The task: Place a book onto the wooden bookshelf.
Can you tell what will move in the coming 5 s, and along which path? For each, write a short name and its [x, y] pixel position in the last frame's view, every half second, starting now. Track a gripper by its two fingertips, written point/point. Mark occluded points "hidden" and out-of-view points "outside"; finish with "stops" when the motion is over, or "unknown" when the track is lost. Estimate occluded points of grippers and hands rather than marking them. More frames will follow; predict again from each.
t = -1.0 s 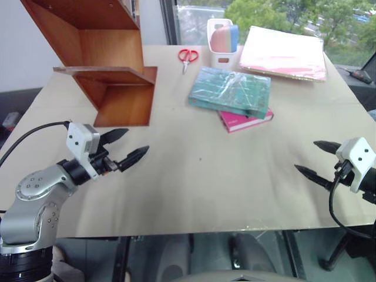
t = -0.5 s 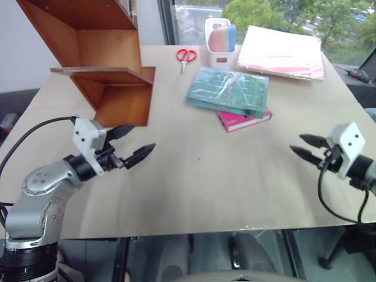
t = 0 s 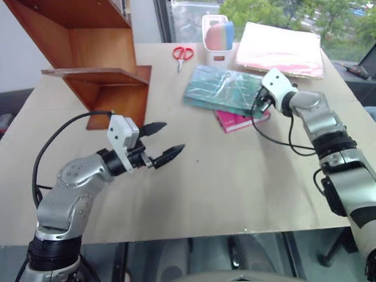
teal plastic-wrapped book: [226, 91] [226, 91] [225, 91] [221, 91] [217, 93] [220, 94] [222, 94] [223, 94] [223, 94] [229, 81] [223, 41]
left gripper: [167, 123]/[185, 145] [162, 127]/[182, 146] [162, 127]/[182, 146] [165, 123]/[185, 142] [166, 123]/[186, 141] [173, 119]/[190, 132] [200, 111]/[205, 108] [208, 106]/[213, 96] [208, 101]/[209, 97] [208, 90]/[211, 90] [195, 46]/[201, 54]
right gripper: [258, 97]/[254, 102] [246, 98]/[242, 103] [271, 96]/[267, 101] [260, 108]/[256, 112] [250, 116]/[245, 121] [252, 125]/[245, 133] [267, 115]/[247, 139] [269, 99]/[244, 124] [267, 99]/[242, 123] [275, 101]/[248, 123] [295, 101]/[265, 121]

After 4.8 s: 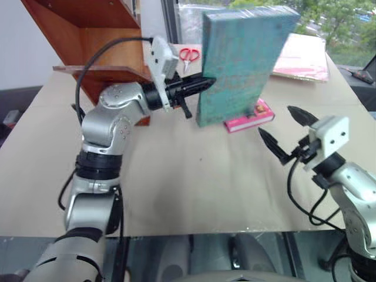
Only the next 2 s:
teal plastic-wrapped book: [241, 61] [197, 12] [88, 21] [89, 59] [89, 61]
left gripper: [210, 75]/[216, 80] [172, 4]/[179, 15] [82, 7]/[87, 25] [107, 49]/[110, 65] [98, 39]/[113, 70]
right gripper: [287, 106]/[258, 127] [306, 92]/[274, 112] [287, 74]/[258, 100] [261, 86]/[240, 117] [263, 70]/[240, 104]

